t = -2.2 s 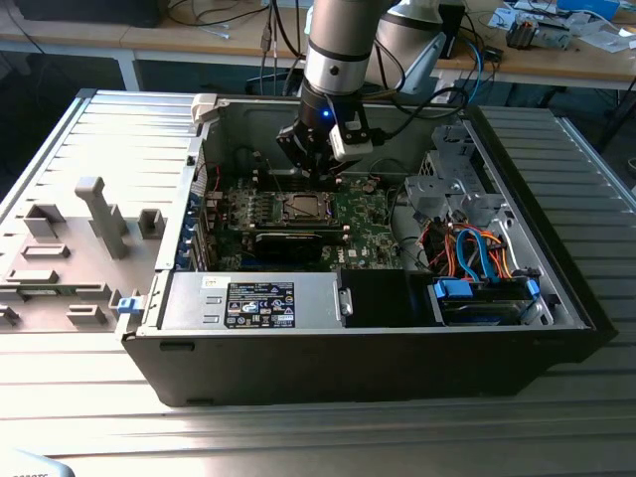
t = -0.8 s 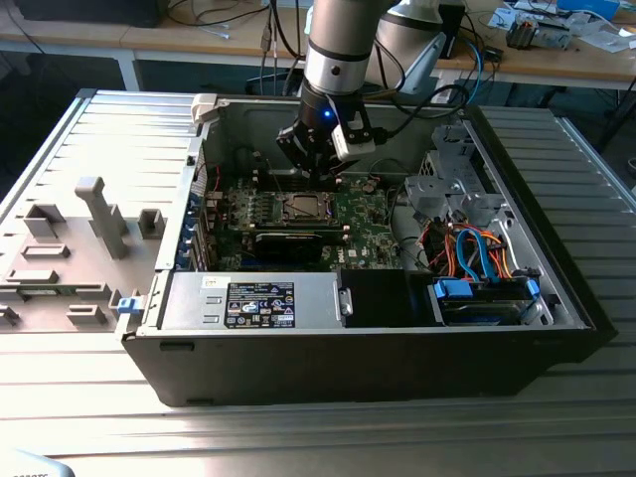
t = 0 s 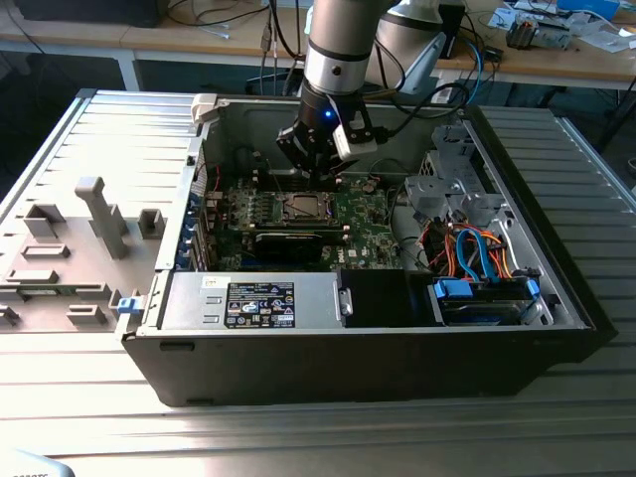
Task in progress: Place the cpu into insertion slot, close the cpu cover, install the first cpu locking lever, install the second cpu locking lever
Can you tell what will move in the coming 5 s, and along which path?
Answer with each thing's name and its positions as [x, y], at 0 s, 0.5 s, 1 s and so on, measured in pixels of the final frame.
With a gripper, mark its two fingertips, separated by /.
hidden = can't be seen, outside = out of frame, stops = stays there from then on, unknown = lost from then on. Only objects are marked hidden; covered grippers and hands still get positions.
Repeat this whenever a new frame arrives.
gripper: [313, 189]/[312, 189] [313, 189]/[312, 189] [313, 189]/[312, 189] [313, 189]/[312, 189] [313, 189]/[312, 189] [313, 189]/[312, 189] [309, 188]/[309, 188] [300, 187]/[300, 187] [290, 187]/[289, 187] [279, 186]/[278, 186] [267, 185]/[267, 185]

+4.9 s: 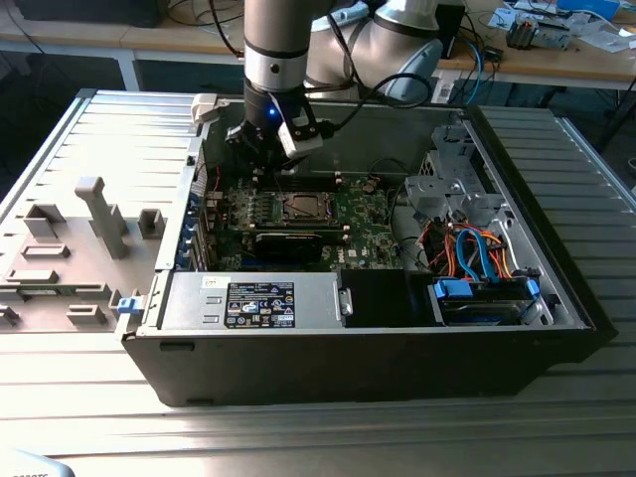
gripper: [270, 186]/[270, 186] [261, 184]/[261, 184] [257, 181]/[257, 181] [257, 177]/[256, 177] [258, 174]/[257, 174] [264, 173]/[263, 173] [268, 173]/[268, 173] [271, 169]/[271, 169] stops

